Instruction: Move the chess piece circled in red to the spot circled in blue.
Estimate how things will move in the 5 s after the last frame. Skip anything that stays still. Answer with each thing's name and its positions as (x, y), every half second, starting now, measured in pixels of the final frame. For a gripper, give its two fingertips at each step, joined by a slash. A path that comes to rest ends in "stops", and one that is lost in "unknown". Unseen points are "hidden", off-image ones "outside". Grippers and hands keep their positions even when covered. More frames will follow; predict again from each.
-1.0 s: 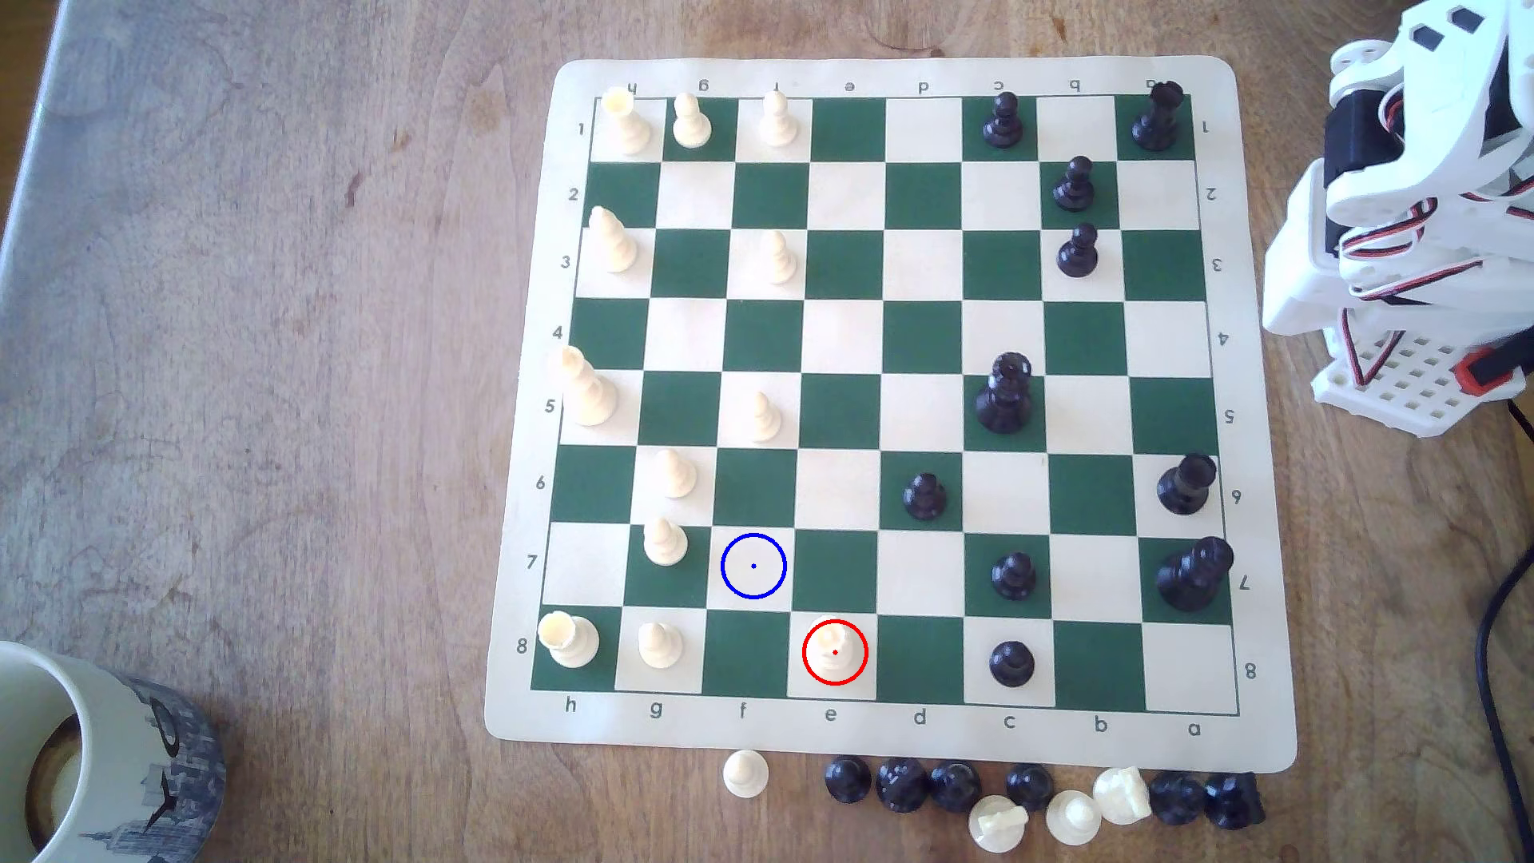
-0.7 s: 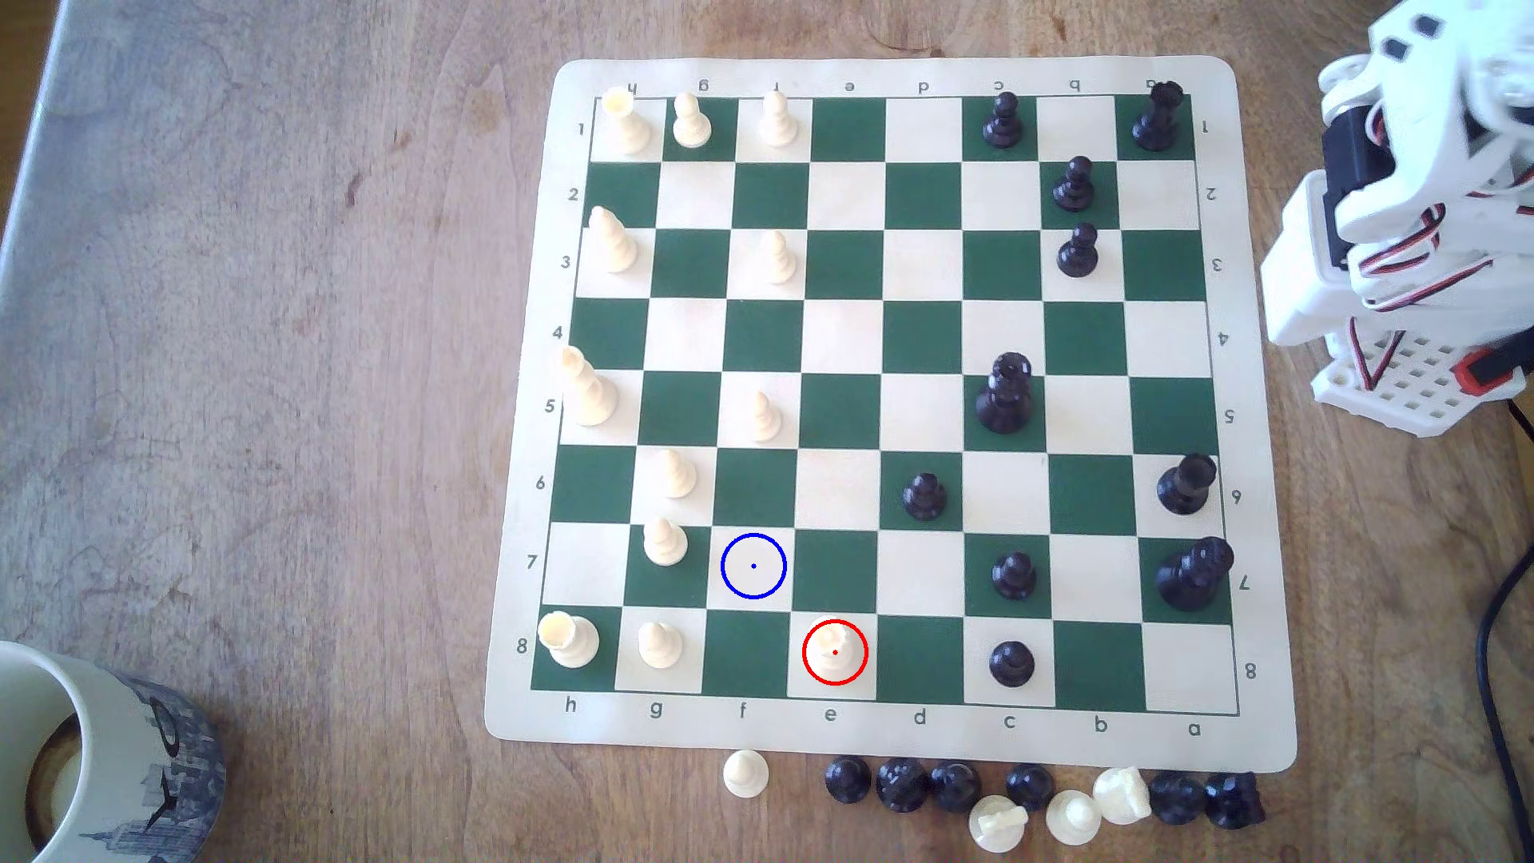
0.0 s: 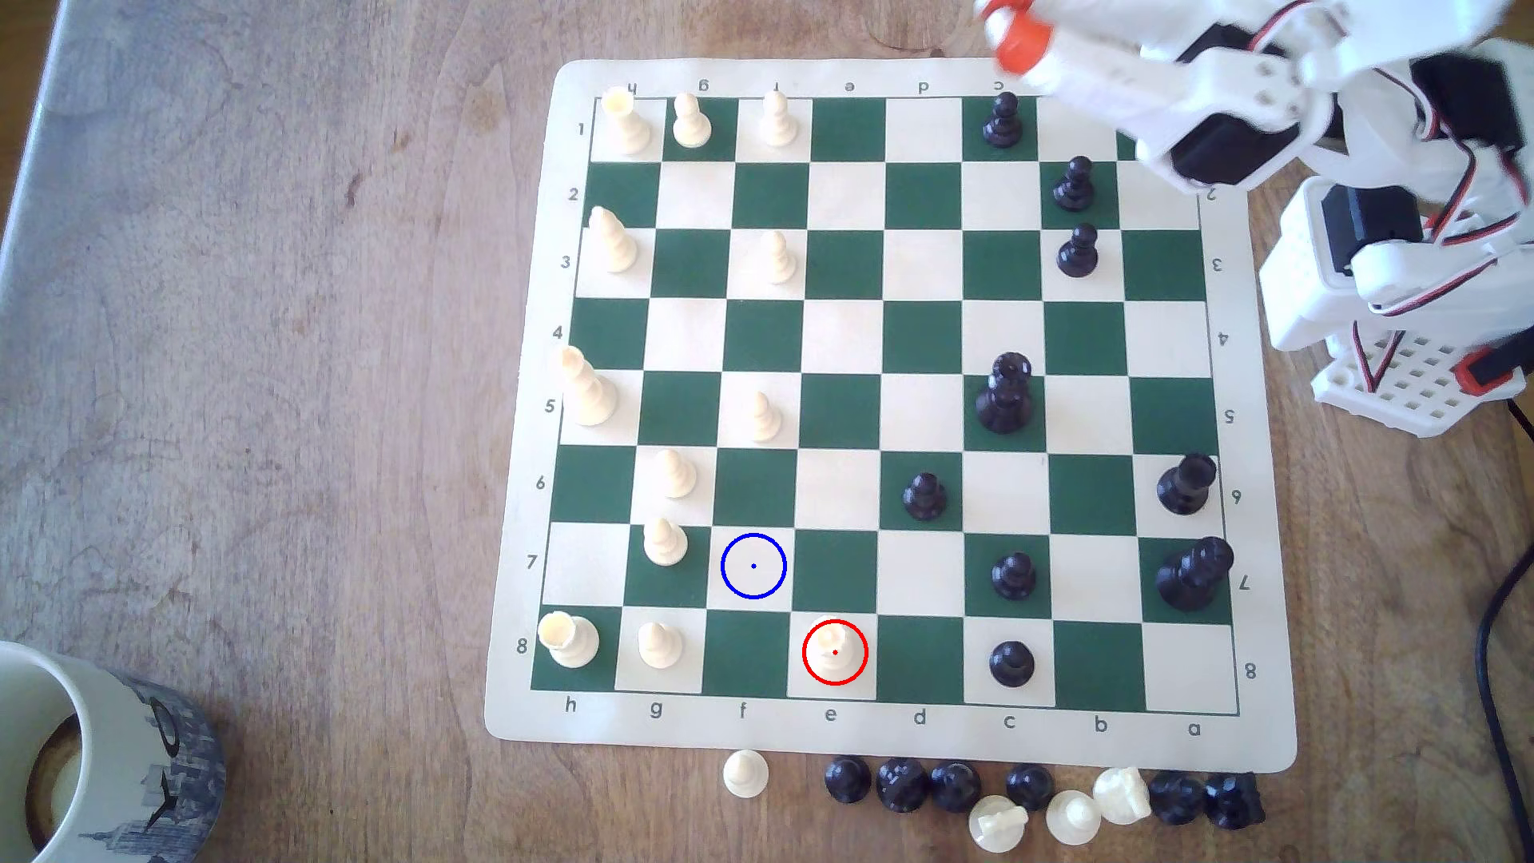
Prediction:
white chess piece: (834, 650) (834, 650) (834, 650) (834, 650) (834, 650) (834, 650) (834, 650) (817, 640) (760, 574) (730, 537) (738, 546)
gripper: (980, 58)/(980, 55) (940, 351)/(920, 308) (942, 546)/(908, 502) (879, 622)/(850, 584) (839, 632)/(811, 593) (830, 663)/(801, 624) (834, 672)/(818, 651) (814, 660)/(800, 640) (731, 550)/(721, 529) stops

